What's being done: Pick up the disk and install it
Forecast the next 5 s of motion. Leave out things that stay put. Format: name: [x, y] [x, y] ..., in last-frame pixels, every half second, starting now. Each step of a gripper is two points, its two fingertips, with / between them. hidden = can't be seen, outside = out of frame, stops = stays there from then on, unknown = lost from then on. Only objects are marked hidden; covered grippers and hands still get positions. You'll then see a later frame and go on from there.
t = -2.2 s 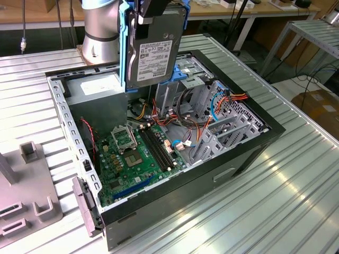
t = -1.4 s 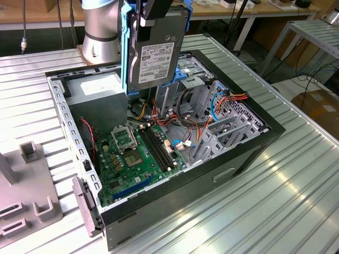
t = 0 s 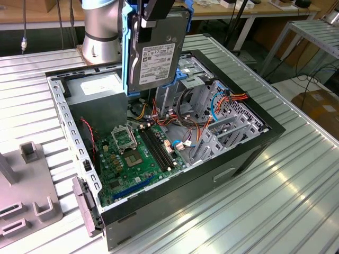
hard disk in blue caddy: [156, 50] [160, 52] [164, 55] [174, 53] [184, 52] [193, 51] [196, 54] [200, 57] [203, 60] [206, 63] [213, 65]
gripper: [138, 34]/[146, 43] [139, 36]/[148, 45] [146, 38]/[154, 48] [160, 37]/[169, 46] [171, 36]/[180, 44] [179, 35]/[188, 44] [182, 38]/[191, 46] [185, 40]/[194, 49] [188, 43]/[198, 52] [192, 46]/[201, 55] [204, 48]/[213, 57]

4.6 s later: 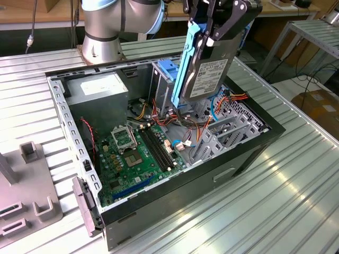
hard disk in blue caddy: [207, 64] [215, 65] [221, 68] [227, 71] [235, 72] [240, 76] [242, 80] [243, 83] [244, 88] [243, 91] [242, 93]
gripper: [192, 47]/[202, 56] [204, 48]/[214, 57] [209, 52]/[219, 62] [218, 54]/[228, 63] [225, 55]/[235, 64] [232, 59]/[242, 68] [235, 64]/[245, 73] [236, 67]/[246, 76] [237, 72]/[247, 81] [237, 75]/[246, 84] [236, 78]/[246, 87]

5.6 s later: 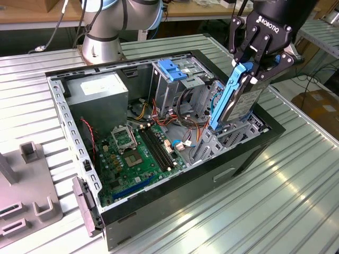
hard disk in blue caddy: [241, 94] [241, 94] [241, 95] [241, 96] [240, 97] [240, 98] [239, 98] stops

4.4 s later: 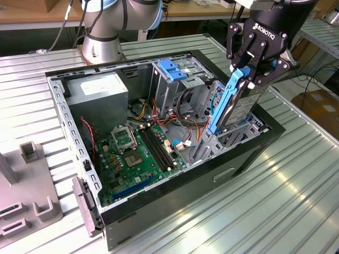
hard disk in blue caddy: [239, 98] [238, 100] [237, 102] [236, 103] [236, 103] [236, 103] [236, 104] [235, 106] [234, 107] [233, 108] [233, 110]
gripper: [234, 84]/[243, 93] [233, 85]/[243, 94] [232, 87]/[242, 96] [232, 88]/[241, 97] [232, 88]/[241, 97] [231, 89]/[240, 97] [231, 89]/[240, 98] [230, 90]/[239, 99] [230, 92]/[238, 101] [229, 93]/[238, 102] [228, 95]/[237, 104]

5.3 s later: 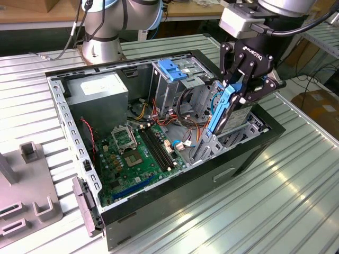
hard disk in blue caddy: [232, 111] [231, 112] [230, 114] [229, 115] [228, 117] [228, 117] [227, 120] [220, 133] [218, 138] stops
gripper: [227, 96]/[236, 105] [226, 98]/[235, 107] [225, 100]/[234, 109] [224, 102]/[233, 111] [223, 104]/[231, 113] [223, 105]/[231, 114] [223, 105]/[231, 114] [222, 104]/[232, 115] [223, 105]/[232, 114] [227, 110]/[227, 110] [228, 111]/[228, 111]

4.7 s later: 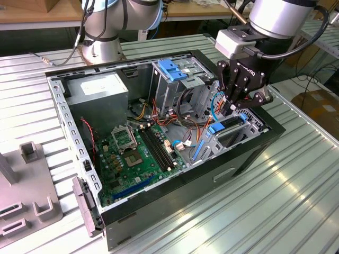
gripper: [227, 111]/[227, 111] [228, 111]/[228, 111] [228, 111]/[228, 111] [228, 111]/[228, 111] [230, 111]/[230, 111] [232, 110]/[233, 110] [233, 110]/[233, 110] [235, 109]/[235, 109] [240, 107]/[240, 107] [246, 104]/[246, 104] [250, 102]/[250, 102]

